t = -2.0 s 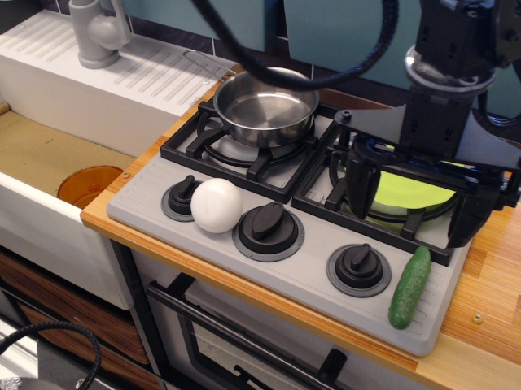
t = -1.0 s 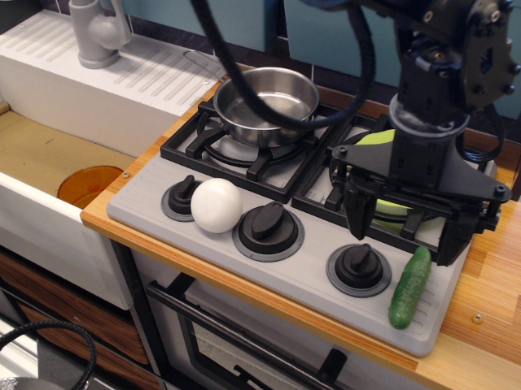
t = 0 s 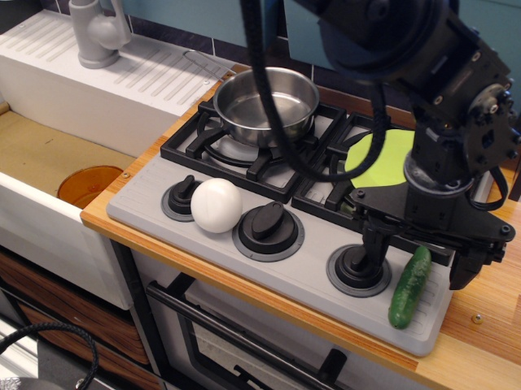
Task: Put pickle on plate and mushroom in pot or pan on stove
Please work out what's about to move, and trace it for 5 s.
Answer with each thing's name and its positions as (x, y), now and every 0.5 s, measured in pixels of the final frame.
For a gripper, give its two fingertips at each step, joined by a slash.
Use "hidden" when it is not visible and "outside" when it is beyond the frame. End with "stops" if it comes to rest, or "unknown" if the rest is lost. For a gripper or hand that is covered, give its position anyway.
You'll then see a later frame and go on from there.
green pickle: (409, 288) (410, 288) (415, 289) (419, 288) (428, 288) (404, 187) (395, 155) (407, 156) (403, 165) (396, 166) (396, 166)
black robot gripper: (374, 263)/(457, 288) (386, 276)/(465, 300) (396, 281)/(473, 306) (402, 280)/(457, 297) (409, 280)/(451, 293) (386, 186)/(425, 198) (379, 157)/(414, 167) (391, 154)/(426, 166) (390, 146)/(430, 161) (366, 150)/(432, 173) (362, 124)/(432, 145)

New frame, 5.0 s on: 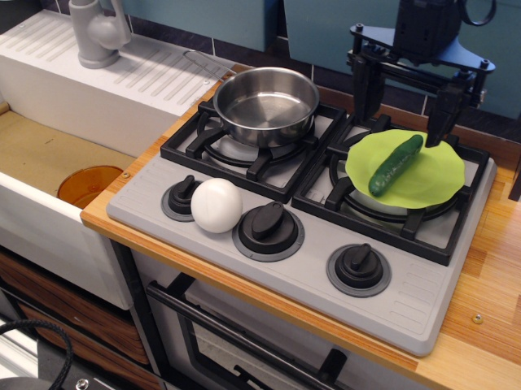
white toy mushroom: (217, 206) (217, 206) (217, 206) (217, 206) (217, 206) (216, 206) (215, 206) (212, 204) (212, 203) (211, 204) (208, 188)
black robot gripper: (362, 124)/(432, 145) (343, 122)/(409, 149) (209, 69)/(265, 109) (194, 99)/(250, 141) (185, 138)/(244, 176) (184, 169)/(240, 204) (182, 196)/(238, 225) (181, 199)/(238, 227) (182, 200)/(238, 224) (182, 200)/(237, 225) (179, 181)/(238, 210)

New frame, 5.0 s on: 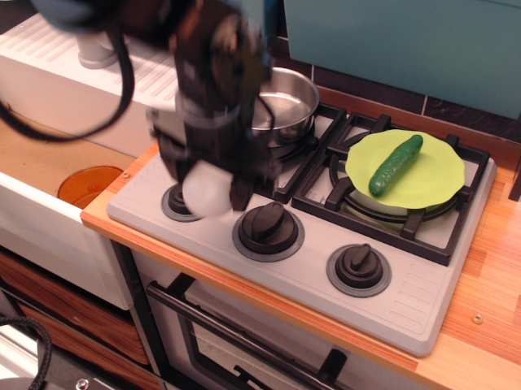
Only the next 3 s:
white toy mushroom: (208, 188) (210, 107) (246, 42) (268, 49) (277, 65) (260, 113) (260, 115)
black robot gripper: (179, 181)/(238, 210) (180, 94)/(243, 128) (220, 33)/(278, 63) (241, 43)/(294, 71) (251, 58)/(300, 85) (247, 67)/(300, 95) (253, 65)/(312, 95)

